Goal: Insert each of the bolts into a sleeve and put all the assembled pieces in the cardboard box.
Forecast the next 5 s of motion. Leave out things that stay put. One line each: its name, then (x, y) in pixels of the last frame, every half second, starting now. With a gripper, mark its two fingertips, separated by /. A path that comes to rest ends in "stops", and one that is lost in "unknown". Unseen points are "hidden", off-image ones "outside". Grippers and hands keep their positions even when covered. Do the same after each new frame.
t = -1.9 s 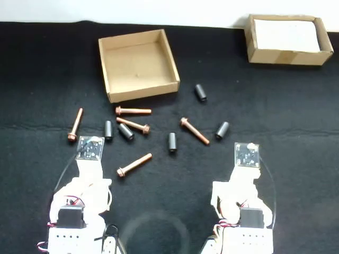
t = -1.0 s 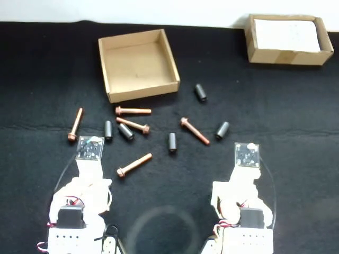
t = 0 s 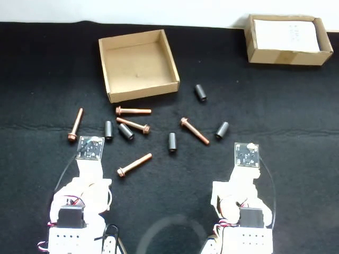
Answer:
left gripper: (92, 167)/(96, 168) (94, 167)/(99, 168) (89, 160)/(93, 160) (84, 152)/(88, 152) (78, 158)/(83, 158) (76, 162)/(81, 162) (77, 163)/(81, 163) (80, 164)/(85, 165) (80, 157)/(85, 158) (81, 148)/(86, 149) (80, 142)/(85, 143)
right gripper: (233, 173)/(237, 173) (233, 173)/(237, 173) (233, 173)/(237, 173) (233, 173)/(237, 173) (233, 173)/(237, 173) (233, 173)/(237, 173) (228, 173)/(232, 173) (223, 170)/(227, 169) (235, 151)/(240, 151) (248, 135)/(254, 136) (248, 120)/(257, 121)

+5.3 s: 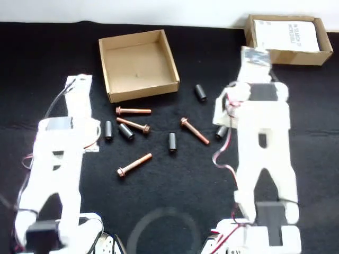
black sleeve: (222, 130) (222, 130) (222, 130) (225, 129) hidden hidden (238, 97) (247, 121) (255, 144) (258, 157) (258, 158)
left gripper: (77, 142)/(82, 142) (76, 142)/(81, 142) (76, 141)/(81, 141) (76, 141)/(81, 141) (76, 140)/(81, 140) (78, 141)/(83, 141) (90, 141)/(95, 141) (115, 136)/(121, 138) (139, 132)/(148, 134) (163, 127)/(173, 129) (175, 124)/(187, 123)
right gripper: (236, 111)/(249, 112) (218, 119)/(235, 121) (219, 125)/(234, 129) (220, 126)/(234, 132) (222, 127)/(233, 131) (225, 121)/(234, 124) (233, 97)/(243, 100) (241, 121)/(252, 125) (249, 145)/(260, 149) (251, 157)/(263, 162) (251, 158)/(263, 162)

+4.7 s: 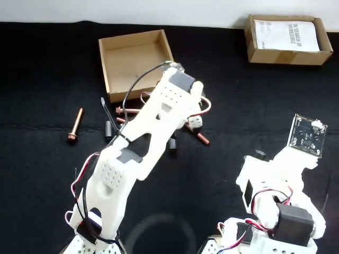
black sleeve: (258, 158) (258, 158) (258, 158) (257, 160) (257, 160) (257, 156) (267, 123) (246, 123) (226, 131) (223, 132) (222, 133)
copper bolt: (195, 131) (195, 131) (195, 131) (194, 132) (189, 134) hidden (192, 52) (151, 61) (129, 80) (191, 81) (216, 85)
left gripper: (171, 125)/(183, 128) (177, 123)/(190, 121) (177, 125)/(190, 118) (179, 125)/(189, 118) (181, 125)/(189, 122) (196, 107)/(204, 109) (188, 63)/(198, 65) (142, 55)/(157, 61) (118, 73)/(136, 80) (184, 75)/(200, 82) (210, 77)/(225, 84)
right gripper: (251, 158)/(263, 162) (251, 158)/(263, 162) (251, 158)/(263, 163) (251, 159)/(263, 164) (251, 159)/(263, 164) (249, 156)/(263, 160) (258, 119)/(274, 126) (236, 119)/(253, 124) (216, 127)/(234, 129) (213, 129)/(230, 131) (213, 129)/(230, 131)

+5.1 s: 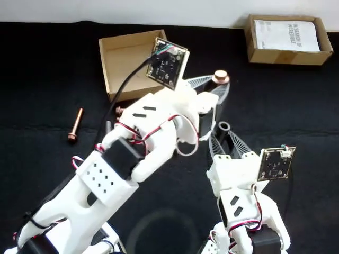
black sleeve: (222, 133) (222, 133) (222, 133) (222, 133) (222, 131) (223, 105) (196, 57) (164, 43) hidden hidden hidden
copper bolt: (219, 86) (231, 95) (228, 111) (225, 125) (224, 127) (224, 101) (196, 53) (164, 40) hidden hidden hidden
left gripper: (213, 78)/(228, 84) (226, 87)/(240, 94) (223, 104)/(245, 118) (213, 120)/(242, 140) (161, 132)/(189, 150) (94, 150)/(102, 155) (67, 164)/(71, 164) (53, 168)/(57, 167) (51, 169)/(55, 167) stops
right gripper: (213, 129)/(230, 131) (213, 129)/(230, 131) (213, 129)/(230, 131) (213, 129)/(230, 131) (213, 126)/(231, 129) (213, 100)/(232, 103) (186, 58)/(203, 59) (158, 48)/(171, 44) (151, 62)/(162, 58) (149, 77)/(159, 73) (149, 78)/(161, 73)

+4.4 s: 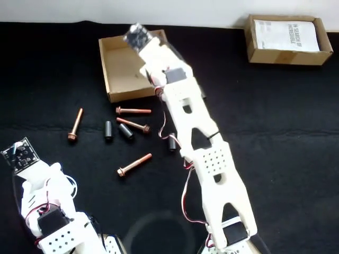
right gripper: (149, 77)/(158, 72) (149, 78)/(160, 73) (149, 79)/(163, 74) (150, 90)/(164, 84) (154, 133)/(167, 127) (166, 146)/(179, 139) (167, 146)/(180, 140) (168, 145)/(177, 141) (179, 144)/(188, 141) (191, 135)/(201, 133) (204, 142)/(216, 140)

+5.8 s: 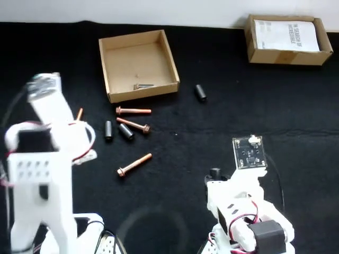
copper bolt: (135, 165) (135, 165) (135, 164) hidden (129, 132) (128, 127) (128, 127) (128, 127) (128, 127) (130, 134) (133, 142)
black sleeve: (126, 132) hidden hidden hidden hidden hidden (124, 121) (124, 121) hidden hidden hidden
copper bolt: (133, 125) (133, 125) hidden hidden hidden (136, 116) (136, 114) (136, 114) (136, 110) hidden hidden
copper bolt: (133, 111) (133, 111) hidden hidden hidden (133, 108) (133, 108) (133, 108) (134, 104) hidden hidden
left gripper: (68, 152)/(73, 151) (111, 177)/(115, 179) (120, 177)/(124, 178) (123, 175)/(128, 176) (126, 139)/(131, 139) (120, 130)/(125, 127) (109, 127)/(116, 121) (112, 134)/(122, 123) (116, 134)/(125, 123) (122, 135)/(130, 128) (128, 137)/(137, 135)

